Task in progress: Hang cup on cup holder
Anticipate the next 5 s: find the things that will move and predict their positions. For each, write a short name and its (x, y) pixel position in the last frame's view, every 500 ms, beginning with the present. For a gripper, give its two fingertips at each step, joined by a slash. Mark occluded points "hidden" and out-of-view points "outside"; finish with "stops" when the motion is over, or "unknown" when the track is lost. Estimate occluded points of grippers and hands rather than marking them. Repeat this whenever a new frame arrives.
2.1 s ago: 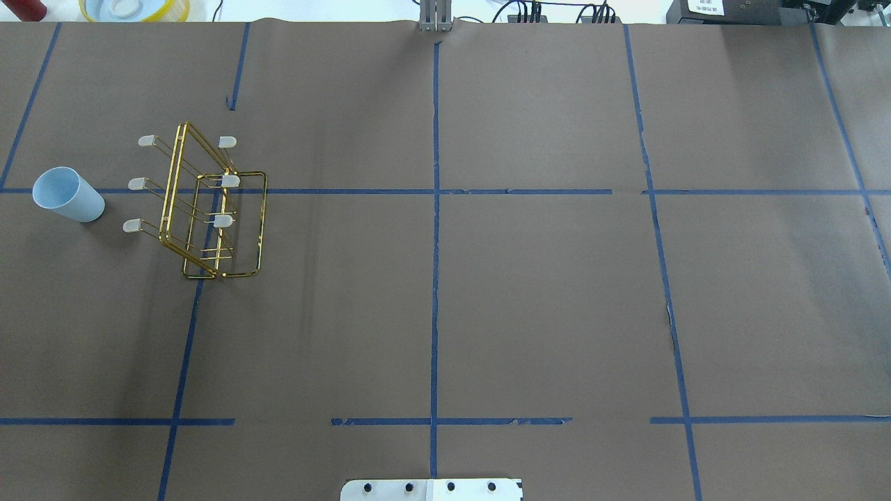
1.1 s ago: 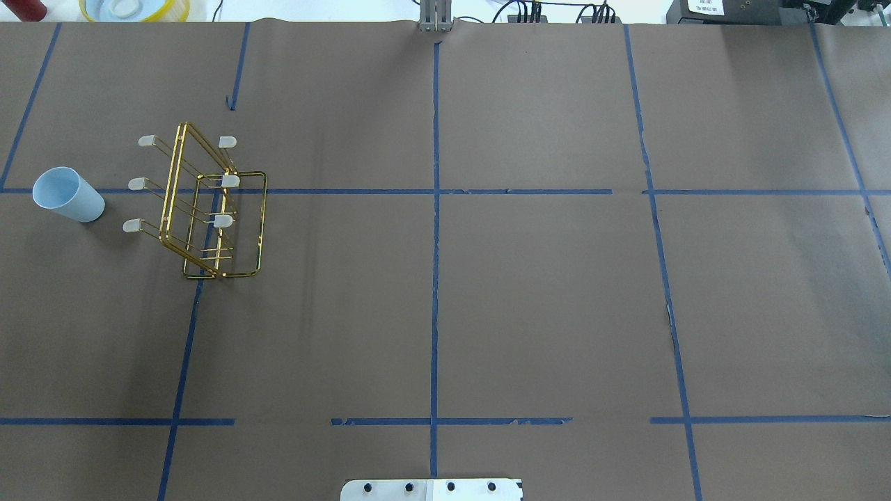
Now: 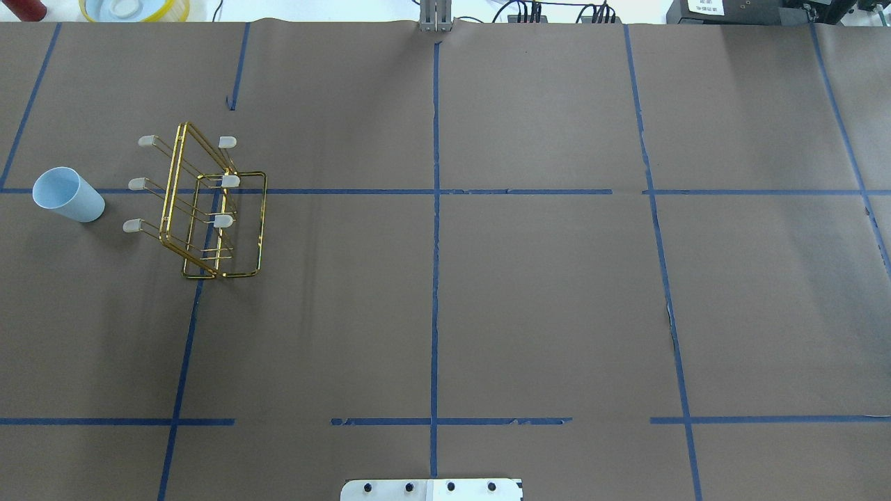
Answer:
robot's left gripper: outside outside/(5, 173) outside/(52, 204) (13, 225)/(67, 208) (26, 221)/(80, 205) (37, 214)/(89, 199) (40, 205)/(91, 188) (45, 204)/(95, 187) (58, 211)/(107, 194) (50, 213)/(100, 197) (46, 208)/(95, 191)

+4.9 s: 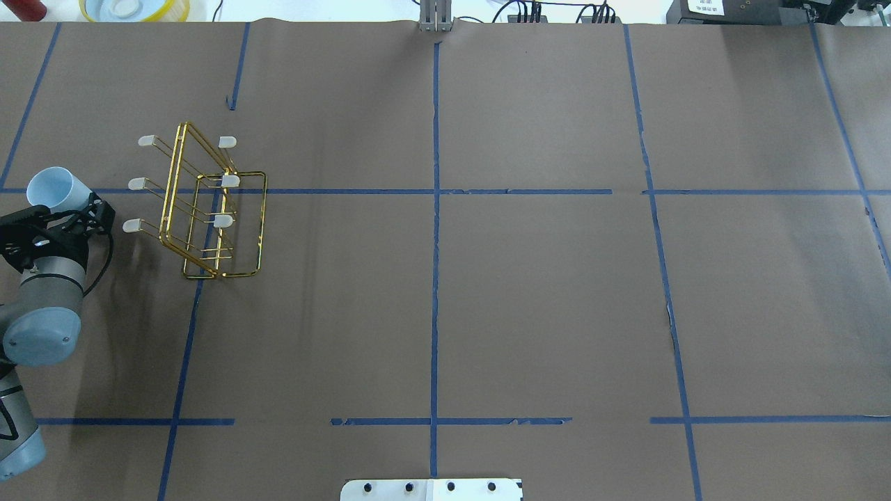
light blue cup: (61, 193) (61, 193) (59, 191) (44, 171) (16, 130) hidden hidden (0, 113) (2, 131) (3, 145) (12, 165)
robot's left gripper: (46, 210)/(96, 193) (49, 200)/(98, 182) (47, 197)/(95, 179) (44, 183)/(79, 169) (0, 128)/(38, 114) outside outside outside (14, 134)/outside (28, 147)/outside (46, 160)/outside

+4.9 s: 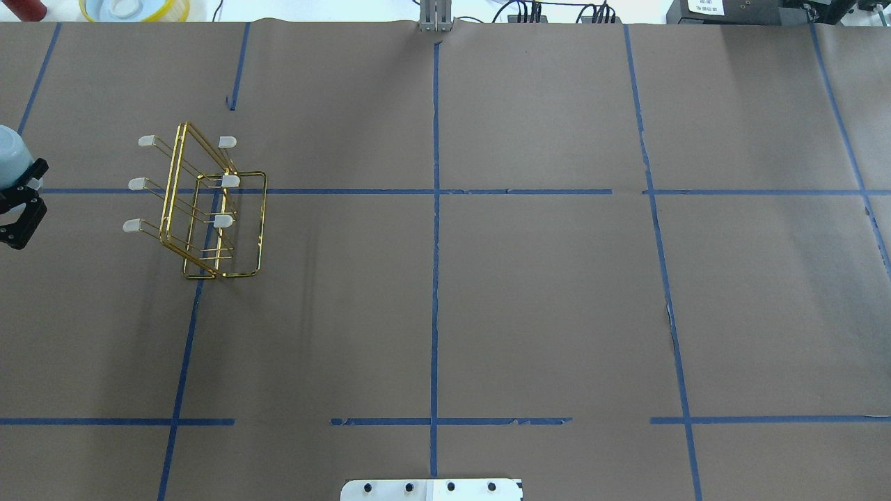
light blue cup: (7, 157) (26, 185) (54, 192) (81, 197) (92, 200) (104, 203) (107, 205) (114, 205) (133, 224) (145, 235) (145, 235)
robot's left gripper: (42, 157)/outside (59, 174)/(5, 157) (90, 184)/(40, 176) (116, 181)/(67, 175) (125, 183)/(78, 178) (136, 187)/(89, 182) (138, 188)/(93, 183) (144, 188)/(98, 182) (152, 193)/(91, 185) (152, 173)/(87, 160) (111, 136)/(35, 101)

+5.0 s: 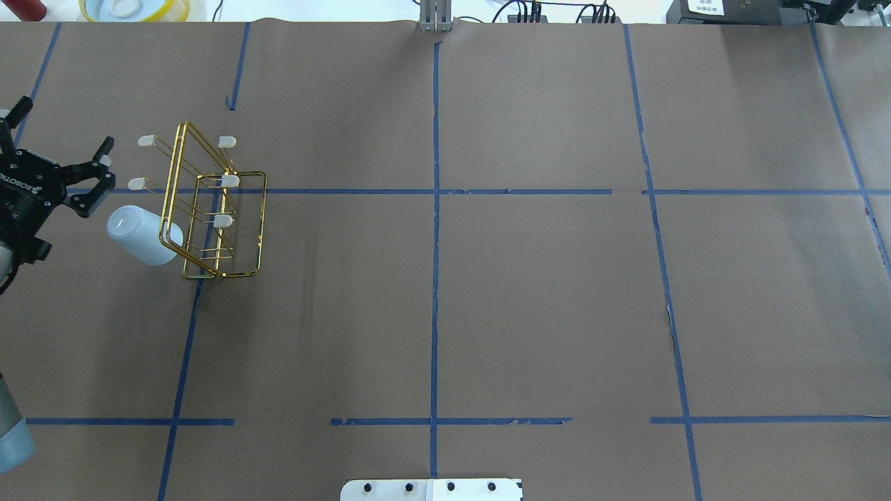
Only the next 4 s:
robot's left gripper: (111, 136)/(35, 100) (47, 125)/outside outside outside outside outside outside outside outside

